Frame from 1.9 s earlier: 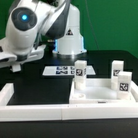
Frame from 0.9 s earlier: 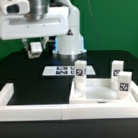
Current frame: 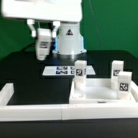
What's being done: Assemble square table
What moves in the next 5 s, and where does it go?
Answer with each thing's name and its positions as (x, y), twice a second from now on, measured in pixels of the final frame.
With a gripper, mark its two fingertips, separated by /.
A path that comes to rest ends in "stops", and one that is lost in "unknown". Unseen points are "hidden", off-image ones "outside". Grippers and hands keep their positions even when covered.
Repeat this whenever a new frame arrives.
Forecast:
white table leg: (44, 44) (54, 46) (58, 49) (60, 51) (72, 48) (70, 54) (71, 74) (83, 71) (80, 72) (74, 69) (79, 74)
gripper: (38, 39)/(49, 39) (61, 38)/(73, 39) (50, 44)/(61, 45) (54, 45)/(66, 45) (64, 42)/(76, 41) (62, 45)/(74, 44) (67, 76)/(78, 73) (76, 69)/(87, 67) (68, 59)/(80, 59) (65, 62)/(77, 61) (72, 68)/(84, 67)

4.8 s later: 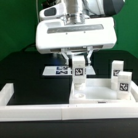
white table leg: (79, 72) (80, 76) (82, 79) (84, 80) (86, 81) (86, 82) (88, 84) (91, 84) stops
white square tabletop with legs: (102, 92) (102, 92) (101, 91) (99, 91) (97, 91) (96, 91) (93, 90) (89, 89) stops
gripper: (71, 66)/(83, 66) (73, 72)/(84, 71) (75, 75)/(87, 73) (77, 75)/(89, 74) (79, 76)/(91, 74) (78, 77)/(90, 76) (81, 79)/(93, 77) (75, 80)/(100, 77) (74, 80)/(101, 77) (74, 80)/(101, 77) (82, 73)/(108, 68)

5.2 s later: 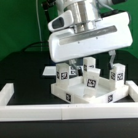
white table leg: (91, 84) (91, 84) (91, 84) (91, 84) (88, 84) (82, 84) (78, 85) (82, 85) stops
white square tabletop with legs: (89, 89) (89, 89) (89, 89) (89, 89) (92, 90) (96, 91) (100, 93) (103, 93) stops
gripper: (82, 75)/(108, 70) (80, 76)/(106, 70) (80, 78)/(105, 74) (79, 79)/(105, 77) (86, 79)/(99, 78) (77, 80)/(85, 81) (76, 79)/(78, 81) (84, 80)/(82, 83) (86, 75)/(95, 80) (71, 76)/(93, 78) (71, 81)/(96, 81)

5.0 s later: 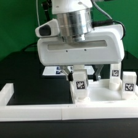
white table leg: (81, 85) (83, 86) (85, 86) (84, 86) (84, 86) (85, 86) (85, 86) (86, 86) (87, 87) stops
white square tabletop with legs: (103, 93) (105, 93) (106, 93) stops
gripper: (71, 81)/(96, 81) (80, 80)/(90, 81) (85, 81)/(89, 83) (93, 81)/(94, 85) (85, 78)/(98, 84) (76, 81)/(99, 81) (80, 82)/(96, 82) (80, 82)/(88, 84) (84, 82)/(87, 86) (77, 78)/(99, 81) (78, 81)/(105, 79)

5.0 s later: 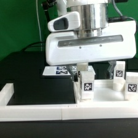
white table leg: (87, 87) (88, 86) (86, 87) (87, 87) (87, 87) (87, 87) (86, 87) (84, 87) (86, 88) stops
gripper: (78, 81)/(105, 79) (83, 81)/(96, 80) (79, 82)/(89, 84) (80, 81)/(84, 83) (81, 80)/(100, 82) (73, 82)/(100, 81) (79, 82)/(95, 81) (81, 81)/(90, 82) (92, 80)/(92, 84) (87, 79)/(97, 84) (80, 81)/(102, 82)

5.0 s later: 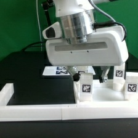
gripper: (80, 81)/(102, 82) (74, 85)/(97, 84) (79, 84)/(90, 85) (80, 83)/(83, 85) (85, 82)/(83, 86) (82, 81)/(96, 84) (74, 85)/(99, 85) (81, 85)/(92, 86) (81, 84)/(88, 86) (87, 84)/(86, 88) (89, 84)/(85, 88)

